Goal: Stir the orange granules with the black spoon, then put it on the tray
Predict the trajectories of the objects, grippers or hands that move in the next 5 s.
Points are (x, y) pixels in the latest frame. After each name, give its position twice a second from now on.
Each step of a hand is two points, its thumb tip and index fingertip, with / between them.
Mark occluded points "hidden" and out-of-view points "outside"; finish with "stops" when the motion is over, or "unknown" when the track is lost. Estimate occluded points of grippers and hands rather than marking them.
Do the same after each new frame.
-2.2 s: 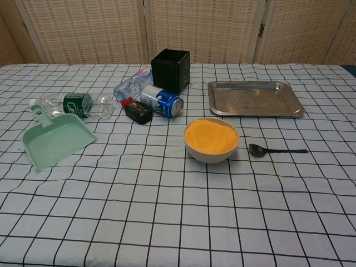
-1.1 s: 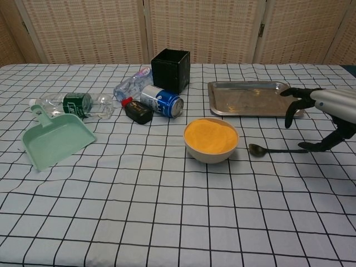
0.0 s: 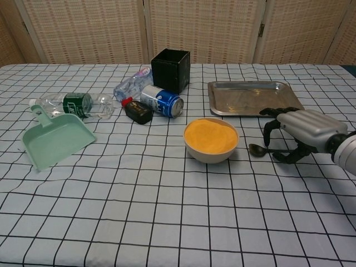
black spoon: (274, 151) (274, 151) (276, 148) (269, 130) (238, 114) (217, 121) (215, 129) stops
five-fingered robot hand: (274, 155)/(267, 145) (271, 156)/(268, 151) (271, 152)/(270, 148) (263, 133)/(263, 129) (233, 118)/(232, 114) (215, 125)/(213, 120) (222, 128)/(217, 119) (241, 121)/(234, 111) (250, 116)/(244, 107) (243, 116)/(238, 109) (241, 116)/(236, 111)

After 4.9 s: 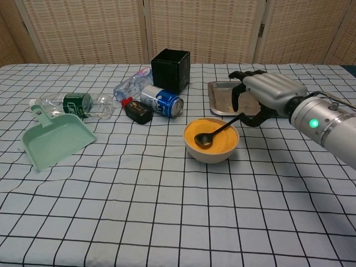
black spoon: (216, 132) (216, 131) (215, 130) (214, 126) (217, 120) (225, 108) (228, 107) (226, 107) (218, 118) (216, 125) (224, 113)
five-fingered robot hand: (241, 116)/(235, 111) (242, 118)/(239, 113) (241, 119)/(239, 115) (242, 118)/(240, 114) (246, 111)/(243, 107) (254, 93)/(251, 88) (255, 89)/(252, 84) (252, 87)/(248, 82) (242, 96)/(237, 91) (240, 102)/(235, 97) (250, 90)/(246, 85)

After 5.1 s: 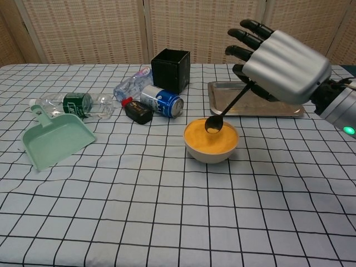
black spoon: (226, 111) (221, 106) (216, 118) (217, 120) (220, 123) (221, 120) (222, 118) (220, 122) (219, 123) (222, 113) (224, 103)
five-fingered robot hand: (253, 87)/(249, 82) (243, 85)/(236, 80) (237, 94)/(232, 89) (240, 94)/(235, 90) (240, 97)/(234, 93) (238, 98)/(232, 93) (241, 94)/(235, 89) (241, 96)/(235, 91) (237, 99)/(231, 95) (241, 90)/(236, 86) (247, 80)/(242, 76)

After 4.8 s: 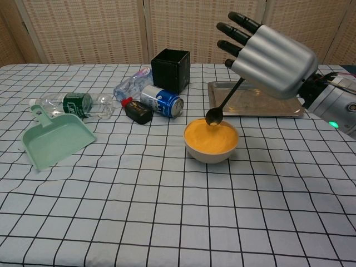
black spoon: (224, 104) (225, 102) (217, 112) (214, 121) (220, 112) (220, 112) (219, 111) (231, 97) (251, 90) (254, 98) (251, 103)
five-fingered robot hand: (246, 80)/(241, 76) (249, 80)/(243, 76) (236, 90)/(230, 86) (234, 97)/(229, 93) (241, 88)/(236, 83) (235, 92)/(230, 87) (233, 92)/(228, 87) (259, 78)/(256, 73) (279, 83)/(278, 78) (280, 93)/(278, 86) (281, 91)/(276, 75)

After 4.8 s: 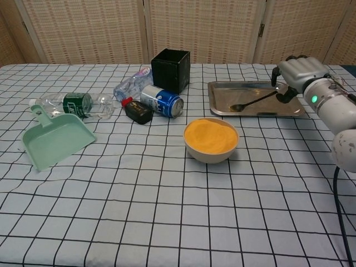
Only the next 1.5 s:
five-fingered robot hand: (278, 95)/(274, 86) (287, 84)/(279, 59) outside outside

